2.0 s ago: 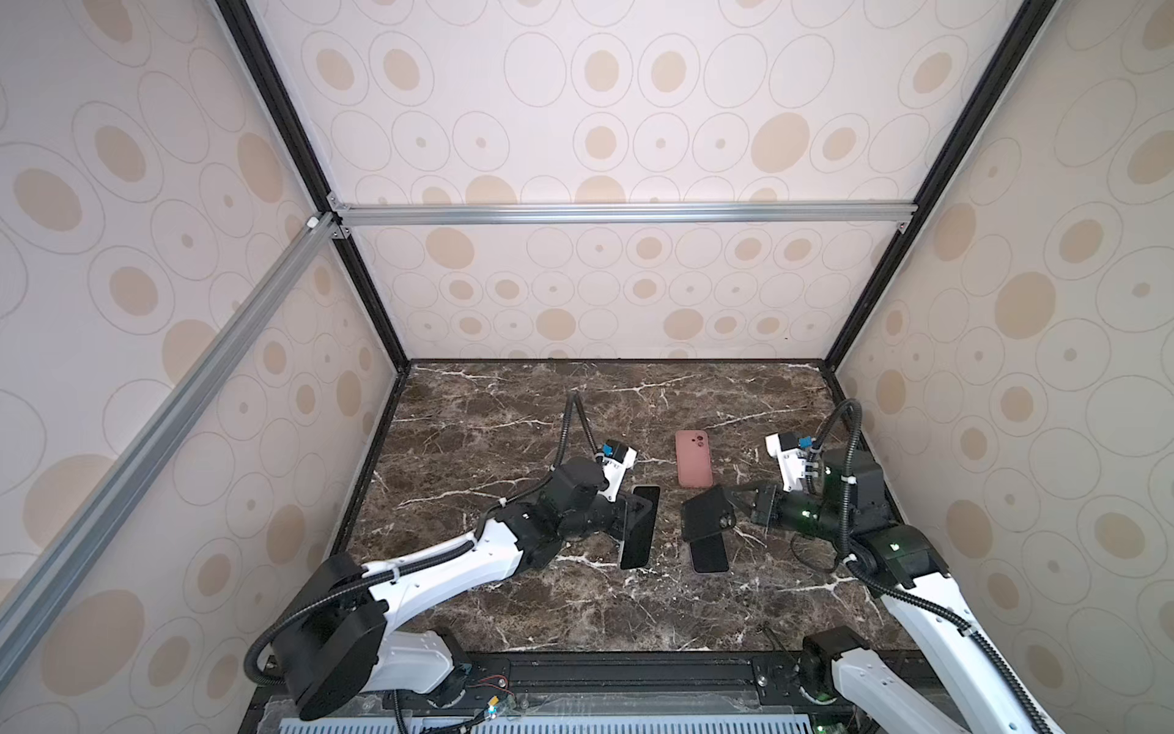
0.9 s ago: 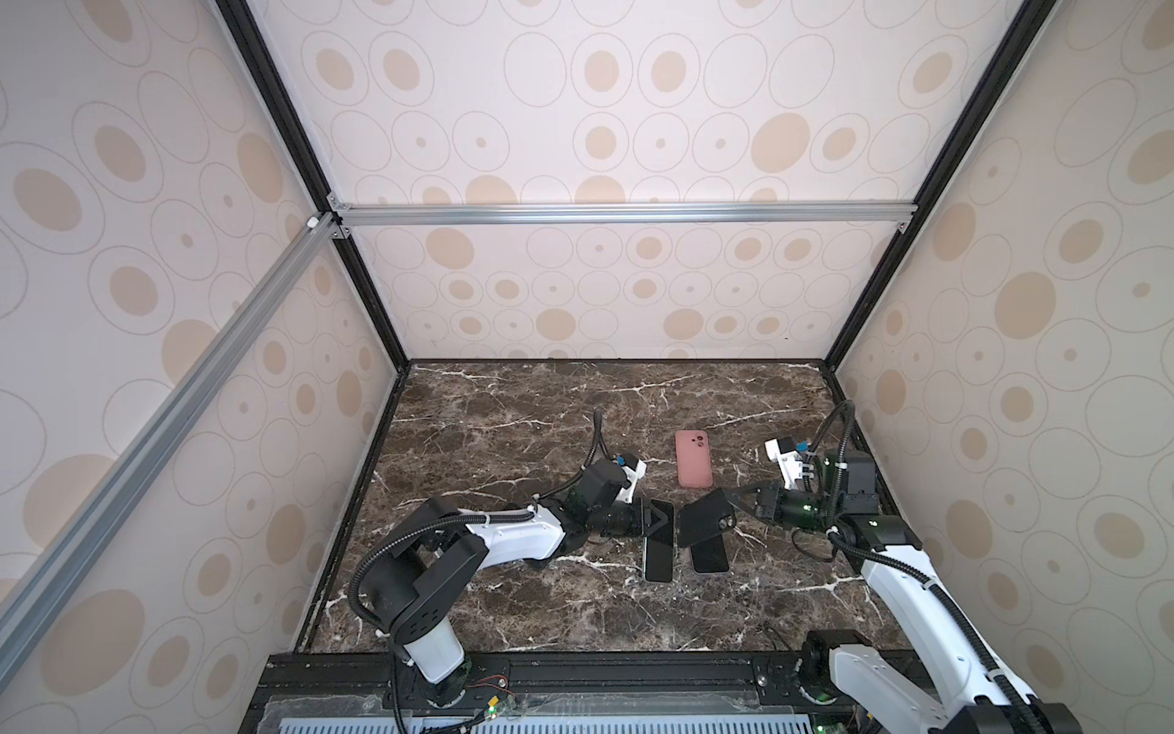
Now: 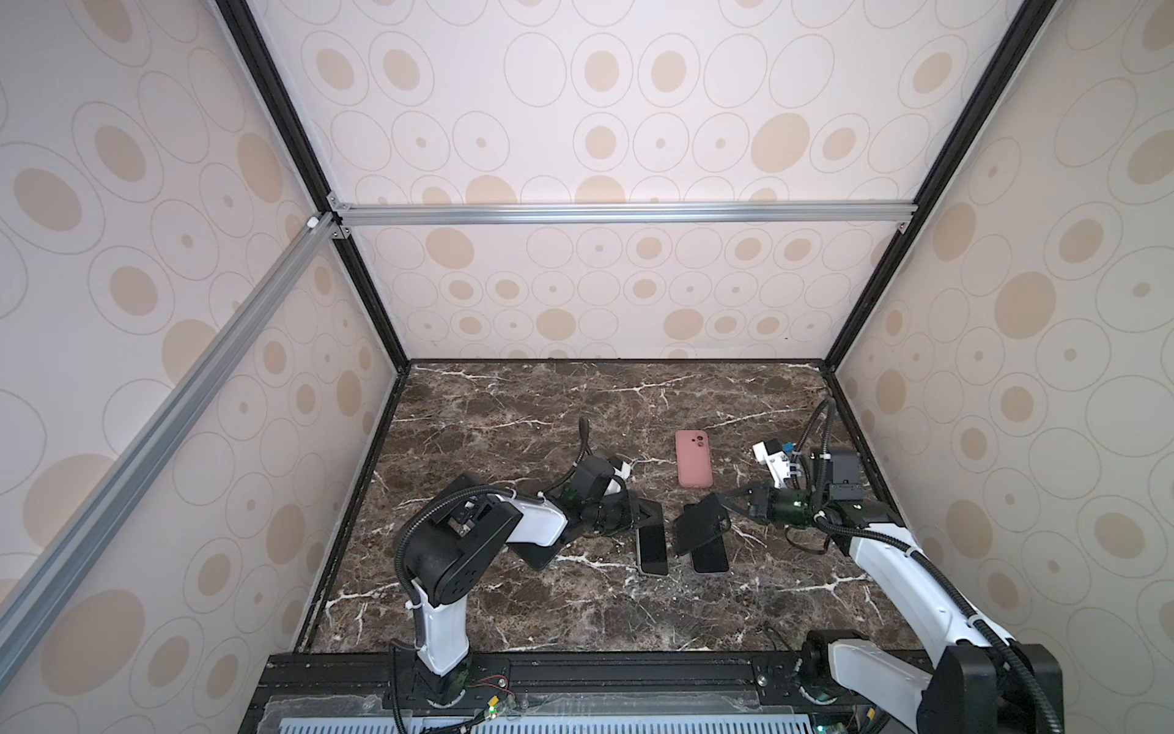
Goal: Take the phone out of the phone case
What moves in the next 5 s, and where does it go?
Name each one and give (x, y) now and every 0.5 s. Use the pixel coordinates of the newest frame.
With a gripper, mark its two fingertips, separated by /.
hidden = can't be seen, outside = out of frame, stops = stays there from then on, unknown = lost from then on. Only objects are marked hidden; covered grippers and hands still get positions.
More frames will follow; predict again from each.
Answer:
empty black phone case: (701, 525) (701, 522) (701, 520) (702, 519) (704, 507) (693, 502) (683, 510) (679, 520) (678, 506) (676, 468) (659, 446)
left gripper: (657, 516)/(649, 506) (658, 516)/(651, 506) (657, 513)/(650, 504) (648, 510)/(642, 495) (632, 498)/(628, 481) (640, 502)/(632, 484) (658, 510)/(647, 494) (669, 512)/(659, 501) (670, 497)/(663, 488) (674, 464)/(670, 450) (665, 441)/(660, 429)
right gripper: (717, 503)/(719, 494) (716, 498)/(718, 491) (714, 496)/(716, 488) (714, 495)/(715, 488) (721, 483)/(723, 476) (715, 477)/(718, 469) (702, 481)/(706, 472) (693, 486)/(699, 477) (693, 481)/(699, 470) (696, 472)/(699, 458) (696, 465)/(697, 451)

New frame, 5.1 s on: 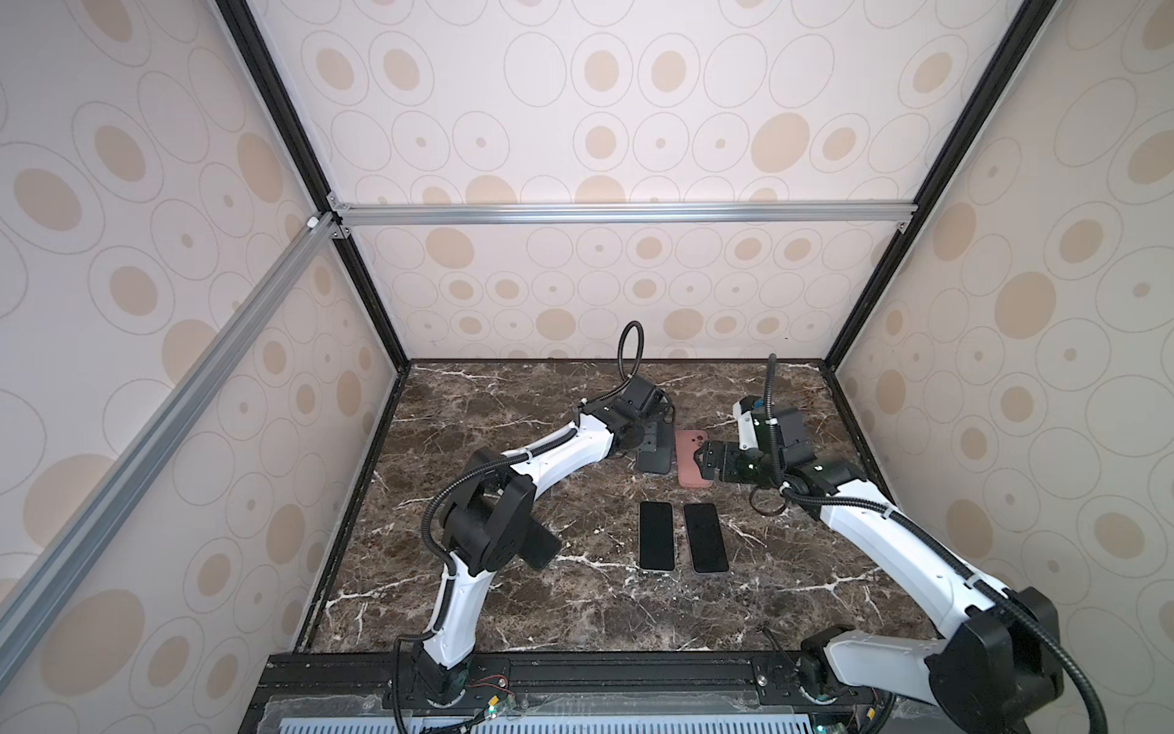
black phone in dark case: (525, 536) (525, 536) (525, 536) (525, 536) (525, 536) (525, 536) (525, 536) (525, 536) (529, 536) (553, 534) (579, 525)
left gripper: (662, 437)/(657, 426) (660, 435)/(655, 426) (658, 446)/(653, 437) (648, 444)/(642, 433) (620, 444)/(616, 424) (539, 494)/(528, 470) (491, 503)/(474, 478) (469, 505)/(449, 483) (477, 505)/(460, 486) (503, 512)/(488, 494) (545, 528)/(531, 509)
right gripper: (695, 464)/(697, 450) (682, 459)/(686, 442) (682, 459)/(686, 442) (680, 462)/(684, 447) (660, 501)/(660, 481) (571, 560)/(558, 538) (534, 576)/(514, 549) (528, 574)/(508, 550) (533, 571)/(514, 549) (558, 570)/(543, 546) (576, 554)/(573, 530)

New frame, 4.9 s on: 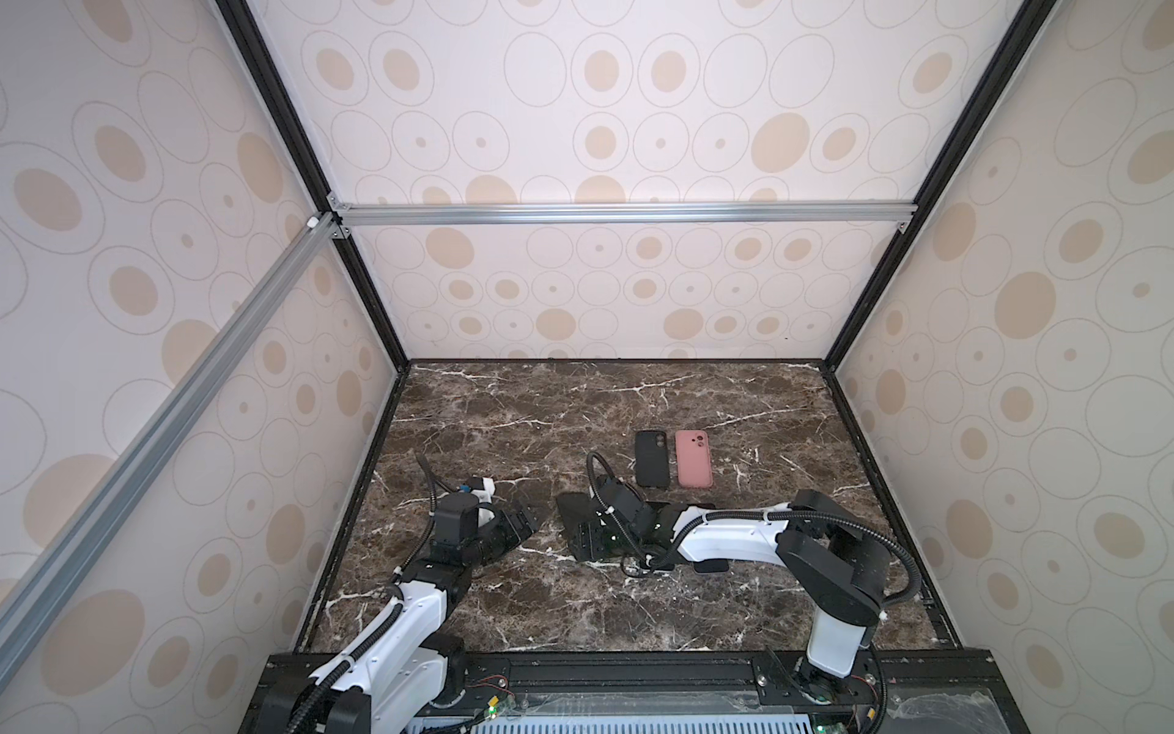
black phone in dark case: (580, 525) (574, 525) (573, 516) (573, 508) (588, 500) (608, 493) (623, 489) (631, 493) (639, 496) (649, 494) (660, 488)
left gripper: (541, 527)/(526, 508) (560, 534)/(550, 514) (563, 526)/(555, 509) (566, 517)/(559, 504) (585, 505)/(578, 494) (608, 492)/(601, 482) (624, 488)/(616, 477) (628, 497)/(619, 481) (633, 506)/(622, 485) stops
right gripper: (576, 554)/(572, 530) (578, 554)/(574, 530) (577, 549)/(575, 528) (576, 544)/(576, 525) (609, 516)/(615, 496) (650, 481)/(663, 460) (673, 463)/(689, 442) (670, 470)/(683, 451) (666, 476)/(677, 461) (672, 477)/(681, 457) (686, 473)/(692, 446)

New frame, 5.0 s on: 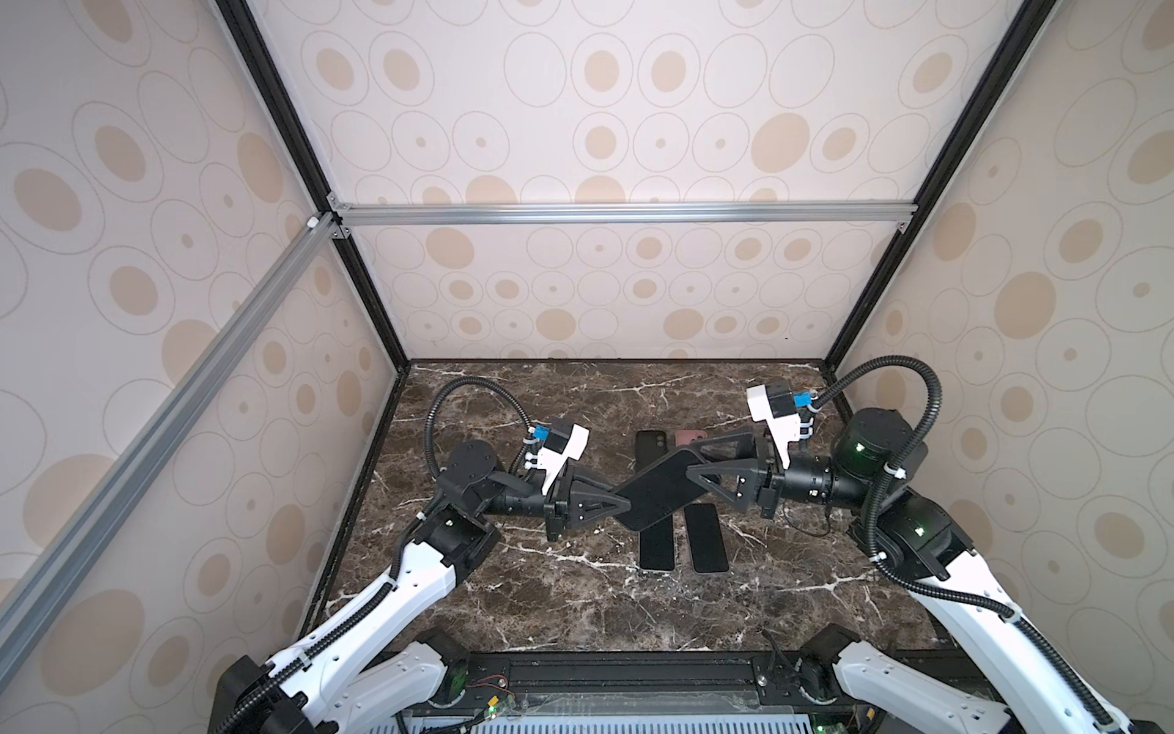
black phone in dark case: (660, 488) (659, 481) (658, 475) (657, 476) (656, 477) (651, 477) (646, 468) (638, 444) (634, 423) stops
left gripper: (631, 505)/(624, 494) (631, 497)/(624, 488) (631, 492)/(623, 483) (629, 494)/(621, 484) (627, 495)/(620, 484) (624, 494)/(618, 483) (618, 484)/(613, 475) (614, 470)/(607, 461) (613, 454)/(606, 447) stops
right gripper: (686, 473)/(692, 446) (680, 469)/(685, 441) (674, 464)/(680, 437) (671, 456)/(676, 436) (668, 451)/(672, 435) (664, 448)/(668, 435) (662, 433)/(670, 424) (712, 437)/(726, 417) (661, 462)/(674, 436) (635, 475)/(648, 450) (626, 472)/(640, 453)

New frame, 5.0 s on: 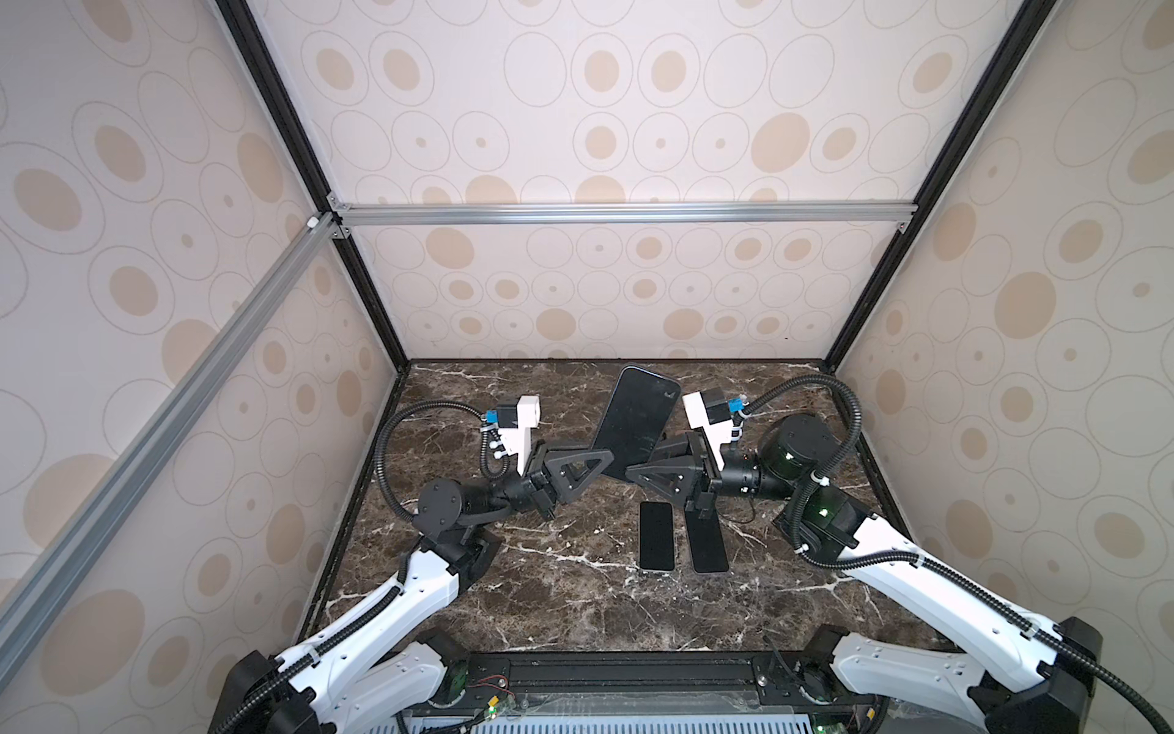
black phone in dark case: (633, 424) (633, 426) (645, 430) (664, 431) (671, 429) (667, 429) (665, 432) (665, 435) (664, 438) (667, 444) (671, 454)
left gripper: (613, 455)/(605, 450) (613, 455)/(605, 450) (616, 442)/(603, 427) (611, 422)/(601, 399) (637, 426)/(624, 409) (649, 417)/(633, 397) (653, 414)/(636, 395) (655, 413)/(638, 395) (656, 411)/(640, 395) (662, 419)/(644, 400) (669, 433)/(652, 410)
right gripper: (626, 472)/(640, 453) (624, 470)/(637, 455) (637, 470)/(649, 457) (661, 468)/(671, 456) (669, 462)/(678, 453) (666, 462)/(676, 453) (666, 466)/(675, 456) (666, 470)/(675, 460) (666, 474)/(675, 464) (668, 481)/(677, 469) (673, 489)/(682, 478)

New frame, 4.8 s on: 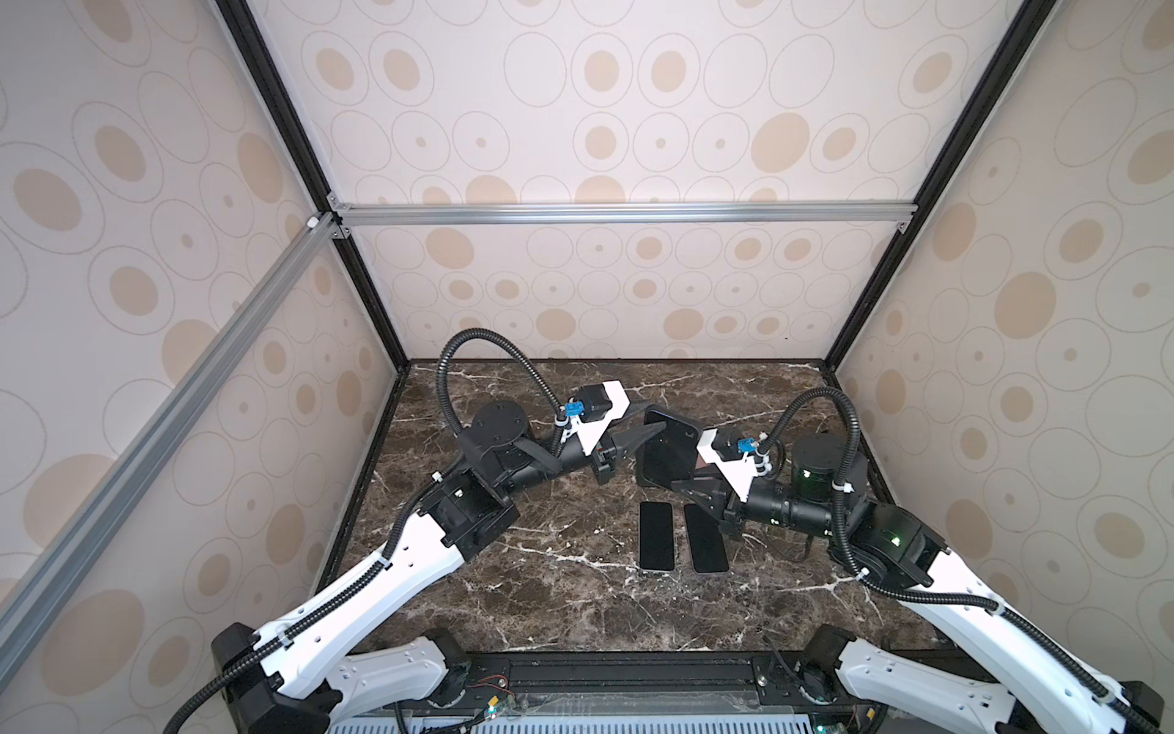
black phone in dark case: (670, 448) (673, 463) (671, 472) (677, 460) (674, 435) (670, 430) stops
left gripper: (666, 426)/(648, 404) (673, 443)/(660, 419) (681, 479)/(672, 454) (670, 491)/(652, 462) (646, 440)/(621, 413) (658, 428)/(639, 403) (665, 422)/(649, 400) stops

